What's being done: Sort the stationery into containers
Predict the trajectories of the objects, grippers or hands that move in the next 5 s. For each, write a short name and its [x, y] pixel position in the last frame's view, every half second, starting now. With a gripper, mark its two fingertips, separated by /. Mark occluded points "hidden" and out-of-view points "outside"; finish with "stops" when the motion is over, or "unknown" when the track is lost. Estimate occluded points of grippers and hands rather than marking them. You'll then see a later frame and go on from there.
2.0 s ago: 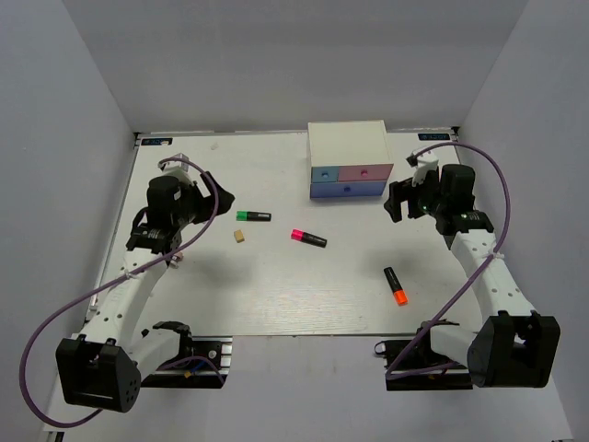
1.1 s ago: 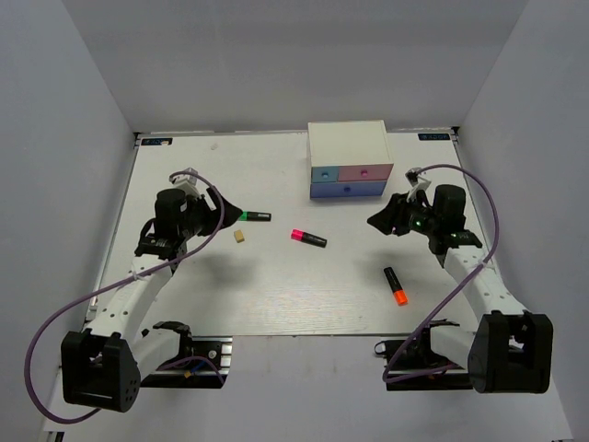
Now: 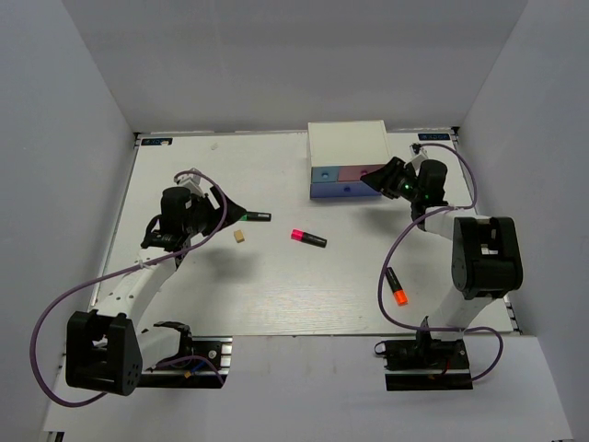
pink drawer: [363, 161] [363, 161] [363, 161] [362, 160] [362, 159] [364, 171] [365, 176] stops
robot's left gripper: [226, 219]/[245, 210] [226, 218]/[245, 210] [227, 219]/[245, 210] [227, 219]/[245, 210] [227, 219]/[245, 210] [233, 218]/[249, 209] [250, 221]/[266, 215] [274, 223]/[291, 217] [290, 246]/[307, 227] [298, 249]/[311, 231] [301, 249]/[314, 233]
robot's right gripper: [362, 177]/[369, 180] [362, 171]/[369, 175] [360, 173]/[365, 177] [357, 172]/[362, 175] [359, 172]/[362, 174] [361, 185]/[363, 186] [359, 195]/[367, 200] [359, 203]/[371, 208] [376, 211]/[385, 210] [387, 214]/[395, 213] [390, 216]/[399, 216]

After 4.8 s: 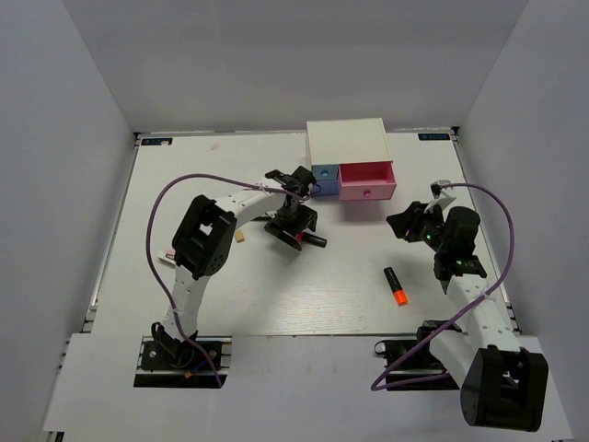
pink highlighter: [309, 239] [308, 242] [312, 216] [341, 168] [361, 162] [370, 177] [373, 181] stops
orange highlighter: [396, 286] [396, 286] [396, 286] [396, 286] [396, 286] [396, 286] [396, 286] [398, 285] [399, 285] [384, 207] [373, 168]
robot's left gripper: [299, 249]/[312, 232] [304, 246]/[308, 240] [304, 227]/[312, 223] [343, 151]/[351, 156] [363, 153]/[368, 161] [360, 151]/[372, 170] [325, 160]/[347, 177] [258, 217]/[286, 212] [251, 236]/[272, 217] [265, 219]/[279, 194] [261, 222]/[274, 196]
robot's right gripper: [388, 217]/[397, 216] [391, 216]/[400, 215] [389, 218]/[401, 216] [392, 225]/[393, 224] [391, 231]/[395, 229] [385, 242]/[403, 232] [387, 271]/[402, 257] [388, 286]/[400, 275] [391, 283]/[396, 278] [375, 205]/[379, 197] [363, 162]/[366, 153]

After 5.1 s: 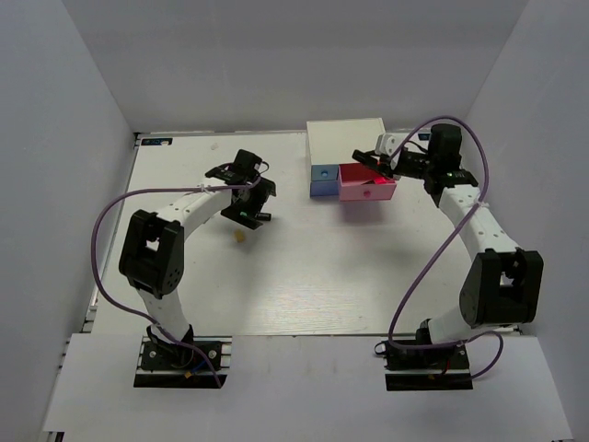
orange highlighter: [371, 161] [360, 176] [364, 182] [365, 183] [365, 183] [365, 183] [365, 183] [365, 183] [365, 183] [365, 183] hidden
green highlighter: [254, 216] [254, 216] [254, 216] [254, 216] [253, 216] [261, 200] [283, 166] [338, 148] [366, 163] [360, 179] [360, 182]
robot's left gripper: [261, 223]/[273, 197] [259, 228]/[271, 202] [258, 225]/[269, 202] [255, 224]/[263, 207] [255, 225]/[261, 215] [255, 226]/[260, 219] [279, 175]/[287, 172] [344, 141]/[349, 146] [365, 162]/[370, 169] [357, 150]/[372, 167] [289, 172]/[316, 182]
robot's right gripper: [362, 163]/[364, 154] [357, 173]/[361, 159] [363, 181]/[369, 164] [371, 202]/[380, 185] [376, 211]/[385, 195] [376, 216]/[389, 197] [384, 213]/[384, 213] [382, 226]/[382, 226] [383, 227]/[385, 224] [380, 228]/[384, 224] [378, 201]/[378, 201]

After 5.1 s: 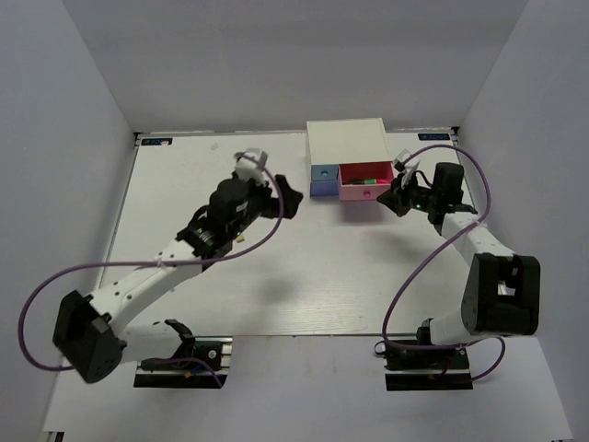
pink drawer: [366, 180] [366, 177] [363, 166] [362, 159] [362, 159] hidden hidden hidden [362, 159] stops
robot's left gripper: [273, 188]/[301, 193] [241, 234]/[262, 218] [239, 244]/[259, 225] [240, 245]/[260, 227] [239, 248]/[260, 229] [238, 251]/[259, 232] [236, 254]/[257, 235] stops
robot's right gripper: [377, 198]/[377, 198] [377, 191]/[377, 191] [369, 179]/[369, 179] [367, 174]/[367, 173] [357, 189]/[363, 182] [327, 192]/[338, 181] [313, 183]/[321, 184] [317, 180]/[327, 184] [319, 178]/[327, 183] [317, 174]/[324, 179] [319, 175]/[322, 177]

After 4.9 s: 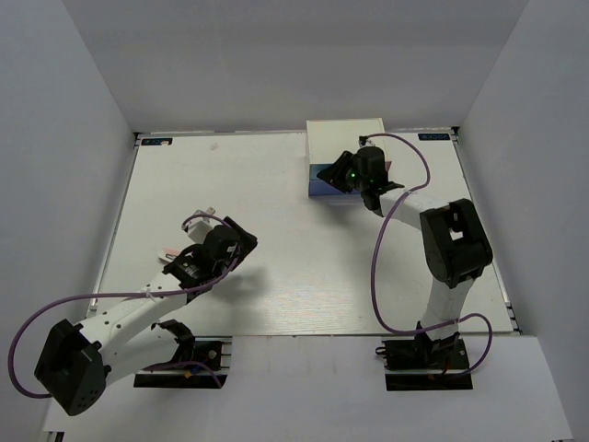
small yellow eraser: hidden hidden hidden hidden hidden hidden hidden [310, 172] [328, 162] hidden hidden
small light blue drawer: [324, 163] [324, 165] [326, 175] [327, 180] stops
robot's left gripper: [234, 257]/[254, 237] [232, 258]/[253, 238] [234, 253]/[256, 235] [230, 236]/[255, 223] [234, 234]/[249, 229] [234, 239]/[249, 234] [243, 234]/[249, 232] [305, 172]/[311, 173] [326, 164]/[331, 166] [324, 164]/[329, 165] [322, 166]/[332, 170]
robot's right gripper: [319, 175]/[322, 177] [319, 178]/[322, 179] [323, 191]/[326, 193] [318, 193]/[335, 203] [322, 211]/[340, 214] [327, 217]/[346, 214] [345, 209]/[348, 207] [364, 202]/[364, 202] [370, 199]/[370, 199] stops

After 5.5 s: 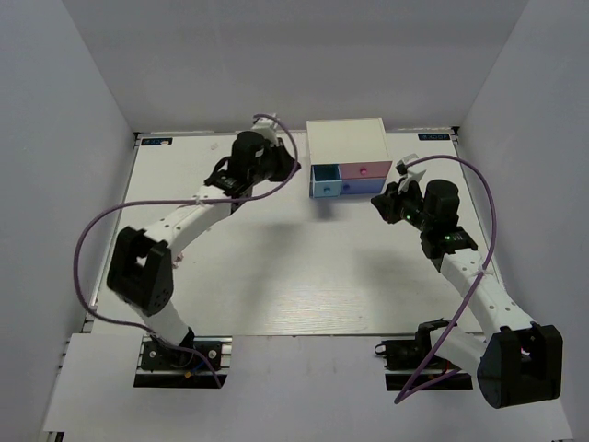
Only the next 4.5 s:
long white eraser: hidden hidden [207, 215] [207, 215] [208, 213] [219, 211] [248, 200] [296, 170] [324, 160] [325, 164]
robot's left gripper: [298, 164]/[298, 164] [217, 210]/[234, 188] [206, 232]/[212, 208] [208, 228]/[208, 205] [203, 226]/[201, 209] [207, 221]/[208, 215] [244, 198]/[248, 194] [298, 159]/[301, 158] [323, 147]/[327, 148] [324, 152]/[329, 154]
robot's right gripper: [372, 199]/[375, 198] [363, 211]/[371, 207] [365, 212]/[370, 209] [365, 213]/[371, 210] [365, 214]/[371, 210] [366, 213]/[372, 210] [365, 213]/[372, 210] [365, 214]/[372, 210] [366, 219]/[373, 215] [366, 221]/[373, 217]

